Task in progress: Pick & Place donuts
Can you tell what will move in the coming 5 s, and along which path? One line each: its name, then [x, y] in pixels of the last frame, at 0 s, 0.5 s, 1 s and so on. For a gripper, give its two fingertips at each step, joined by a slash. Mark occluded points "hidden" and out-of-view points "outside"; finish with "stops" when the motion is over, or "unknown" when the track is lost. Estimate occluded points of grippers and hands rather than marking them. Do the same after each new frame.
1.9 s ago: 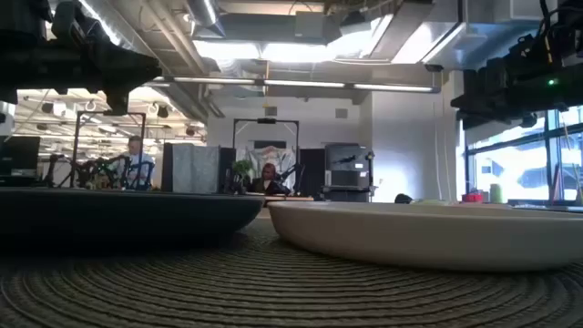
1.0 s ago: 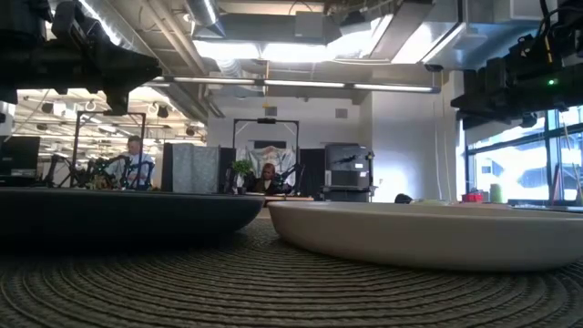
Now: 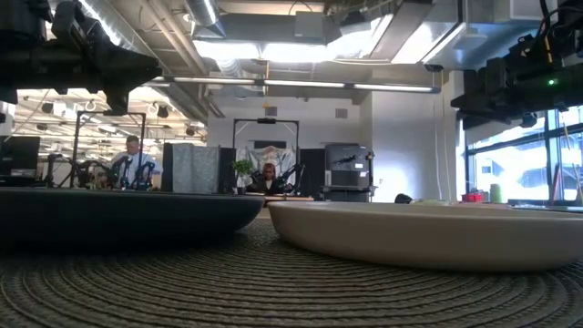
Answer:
robot's left gripper: [163, 72]/[161, 65] [163, 72]/[161, 65] [163, 72]/[161, 65] [165, 75]/[164, 67] [165, 82]/[165, 75] [164, 87]/[165, 70] [165, 70]/[165, 48] [103, 123]/[113, 112] [62, 155]/[78, 153] [45, 177]/[66, 182] [34, 194]/[50, 202]

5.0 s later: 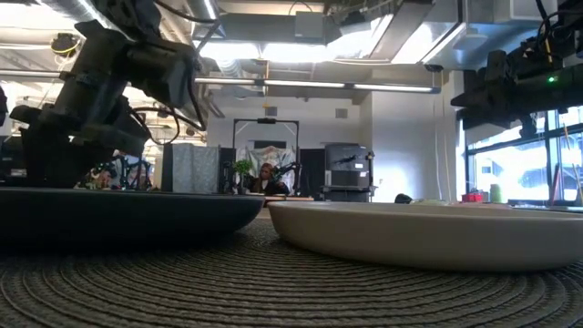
white iced donut: hidden hidden [137, 141] [209, 80] [127, 156] [113, 180] [102, 181] [96, 190] stops
robot's left gripper: [34, 194]/[50, 202] [47, 197]/[53, 200] [99, 161]/[105, 161] [203, 95]/[205, 90] [130, 162]/[130, 161] [120, 183]/[120, 183] [110, 181]/[109, 182] [100, 178]/[97, 180] [164, 107]/[174, 104] [178, 82]/[192, 79] [175, 148]/[188, 148]

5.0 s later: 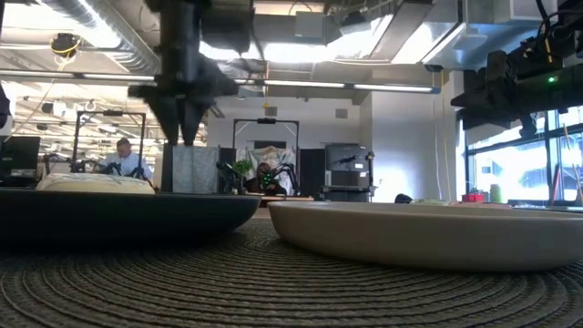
purple sprinkled donut: hidden hidden hidden hidden hidden [294, 94] [361, 127] [396, 179] [402, 197] [406, 209] [408, 215]
robot's left gripper: [175, 148]/[188, 148] [152, 189]/[167, 190] [155, 193]/[168, 193] [146, 206]/[159, 206] [153, 205]/[158, 205] [271, 105]/[272, 104] [356, 121]/[358, 119] [374, 187]/[376, 186] [383, 202]/[386, 202] [383, 202]/[388, 200] [328, 157]/[341, 151]

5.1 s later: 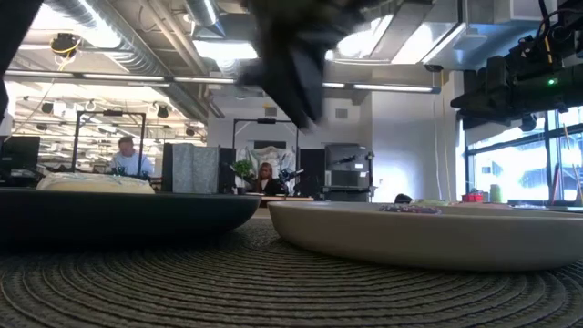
chocolate donut: hidden hidden hidden hidden hidden hidden hidden hidden [326, 126] [342, 198] [357, 197]
robot's left gripper: [304, 126]/[315, 120] [111, 91]/[126, 85] outside outside outside outside outside [124, 72]/[124, 72] [327, 128]/[328, 128] [331, 194]/[331, 193] [339, 197]/[340, 197]

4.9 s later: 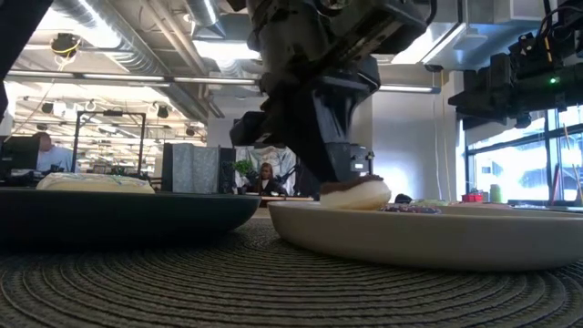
chocolate donut: [355, 194] [363, 207] [367, 203] [364, 213] stops
pink drizzled donut: [481, 210] [481, 210] [481, 210] [481, 210] [481, 210] [481, 210] [481, 210] [459, 194] [415, 165] [359, 128] [314, 99]
robot's left gripper: [337, 191]/[338, 190] [343, 206]/[346, 205] [340, 207]/[351, 203] [329, 202]/[347, 195] [351, 90]/[362, 78] [342, 44]/[348, 34] [310, 65]/[314, 56] [287, 74]/[290, 66] [270, 72]/[275, 66] [284, 86]/[294, 80] [284, 95]/[294, 89]
robot's right gripper: [447, 103]/[454, 111] [447, 103]/[454, 111] [447, 103]/[454, 111] [446, 100]/[451, 108] [461, 119]/[469, 128] [477, 181]/[492, 187] [484, 207]/[499, 209] [486, 209]/[488, 210] [397, 109]/[398, 109] [339, 105]/[340, 105] [326, 95]/[326, 95]

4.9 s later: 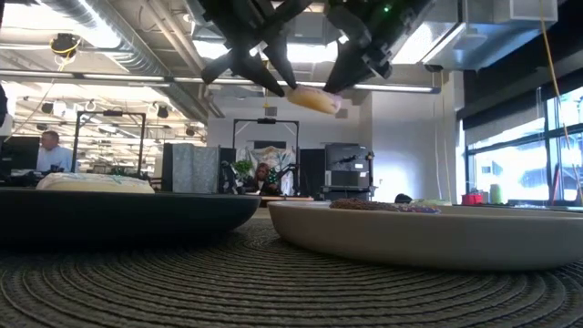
white iced donut: [96, 190] [96, 190] [96, 190] [96, 190] [96, 190] [96, 190] [96, 190] [102, 190] [112, 190] stops
pink drizzled donut: [314, 99] [314, 99] [314, 98] [312, 97] [310, 95] [295, 95] [251, 125] [215, 163] [210, 175] [201, 183] [191, 192]
robot's left gripper: [284, 95]/[294, 89] [285, 94]/[305, 80] [285, 93]/[307, 78] [283, 94]/[304, 80] [288, 91]/[299, 84] [290, 88]/[295, 85] [246, 85]/[248, 80] [206, 161]/[209, 158] [207, 164]/[209, 161] [202, 167]/[209, 159] [188, 132]/[197, 118]
robot's right gripper: [324, 93]/[324, 94] [328, 97]/[328, 98] [333, 101]/[333, 101] [323, 92]/[323, 93] [322, 92]/[322, 92] [316, 82]/[321, 89] [347, 38]/[354, 50] [350, 43]/[356, 55] stops

